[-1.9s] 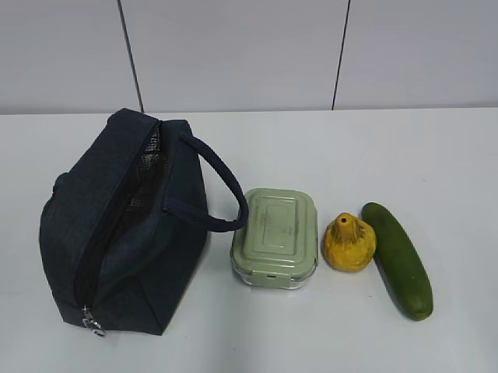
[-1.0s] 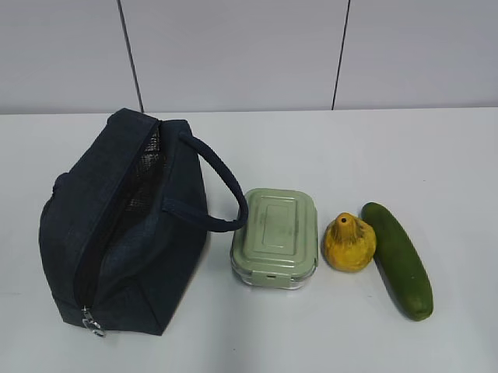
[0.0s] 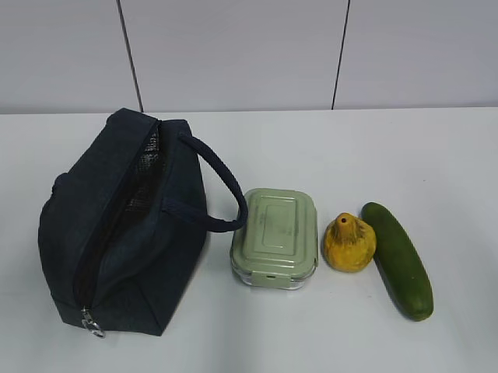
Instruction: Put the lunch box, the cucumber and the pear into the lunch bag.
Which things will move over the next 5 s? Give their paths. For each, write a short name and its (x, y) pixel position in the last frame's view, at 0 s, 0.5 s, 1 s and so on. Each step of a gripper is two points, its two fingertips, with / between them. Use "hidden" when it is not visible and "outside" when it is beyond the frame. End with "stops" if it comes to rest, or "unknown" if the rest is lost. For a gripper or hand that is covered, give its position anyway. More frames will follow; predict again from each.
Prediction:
navy lunch bag: (128, 225) (128, 225) (130, 226) (132, 227) (132, 226) (132, 226) (131, 224) (130, 223) (132, 223) (144, 221) (142, 221)
green cucumber: (399, 260) (399, 260) (399, 260) (399, 260) (399, 260) (398, 261) (367, 162) (173, 92) (119, 144) (182, 196) (175, 219)
robot's left gripper: outside (12, 202)/(35, 207) (46, 214)/(65, 216) (77, 225)/(78, 225) (78, 223)/(78, 223) (78, 222)/(78, 222) (76, 219)/(76, 219) (76, 216)/(76, 216) stops
robot's right gripper: outside (495, 213)/outside (444, 213)/(487, 211) (406, 215)/(445, 214) (390, 257)/(426, 256) (395, 281)/(418, 280) (413, 212)/(438, 210) (134, 86)/(163, 95) (103, 176)/(130, 176) (184, 220)/(209, 215) (165, 224)/(207, 212)

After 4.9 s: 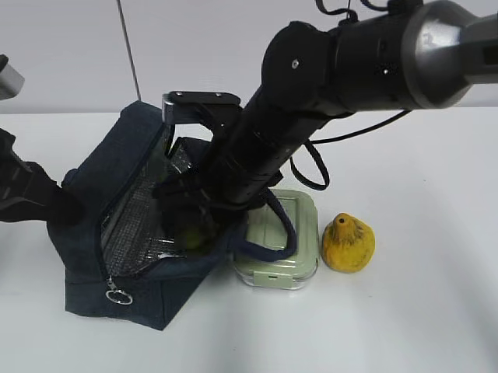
navy lunch bag: (144, 221) (132, 221) stops
green-lidded lunch box: (275, 238) (275, 238) (275, 238) (275, 238) (275, 238) (275, 238) (275, 238) (275, 238) (275, 238) (273, 238) (248, 217)
green cucumber: (182, 218) (137, 221) (134, 221) (133, 221) hidden hidden hidden hidden hidden hidden hidden
yellow pear: (348, 244) (348, 244) (348, 244) (340, 222) (282, 131) (145, 167) (143, 198) hidden hidden hidden hidden
robot's right gripper: (171, 229)/(211, 218) (198, 143)/(240, 124) (321, 218)/(359, 196) (339, 233)/(351, 225) (271, 79)/(284, 75) (151, 150)/(163, 145) (143, 186)/(179, 164) (289, 163)/(329, 164) (308, 215)/(337, 231) (292, 235)/(317, 253) (298, 221)/(313, 231)

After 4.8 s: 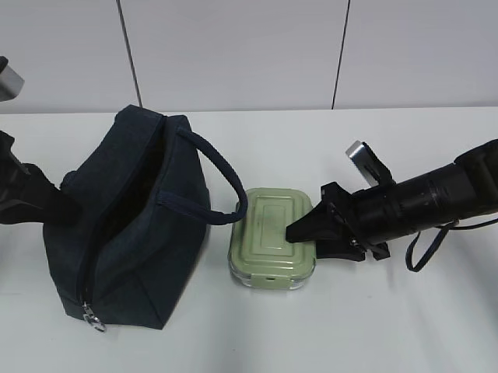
navy lunch bag: (130, 221) (130, 221) (130, 221) (138, 222) (138, 221) (138, 221) (147, 218) (197, 210) (230, 221) (236, 225) (236, 225)
green-lidded lunch box: (272, 238) (198, 172) (123, 106) (160, 168) (154, 198) (152, 207) (160, 209) (205, 217) (238, 225) (243, 225) (243, 225)
robot's left gripper: (75, 217)/(75, 217) (75, 217)/(75, 217) (75, 217)/(75, 217) (75, 216)/(75, 216) (75, 216)/(75, 216) (75, 214)/(75, 214) (75, 214)/(75, 214) (119, 186)/(119, 186) (151, 188)/(164, 191) (108, 153)/(131, 159) (75, 149)/(98, 158)
robot's right gripper: (292, 236)/(305, 248) (314, 109)/(329, 120) (156, 93)/(180, 103) (194, 182)/(217, 182) (164, 195)/(191, 192) (162, 138)/(199, 133) (206, 197)/(217, 194) (273, 172)/(274, 172) (277, 186)/(302, 180) (274, 108)/(316, 97) (222, 352)/(252, 311)

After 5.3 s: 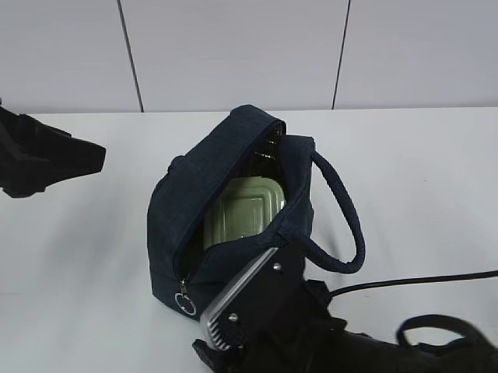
navy lunch bag: (236, 225) (236, 225) (236, 225) (236, 224) (232, 223) (232, 222) (235, 222) (238, 224) (241, 234) (234, 231) (235, 230)
robot's left gripper: (75, 149)/(98, 158) (76, 150)/(97, 158) (76, 152)/(98, 160) (75, 157)/(94, 167) (112, 209)/(125, 226) (157, 243)/(166, 257) (172, 258)/(173, 259) (170, 263)/(171, 264) (168, 263)/(169, 264) (154, 273)/(168, 287) (57, 271)/(77, 285)
robot's right gripper: (199, 352)/(226, 319) (172, 338)/(198, 310) (183, 318)/(183, 318) (176, 286)/(176, 286) (160, 218)/(160, 218) (161, 216)/(161, 216) (201, 154)/(201, 154) (293, 76)/(293, 76) (320, 135)/(320, 135) (313, 122)/(338, 127) (386, 116)/(420, 114)

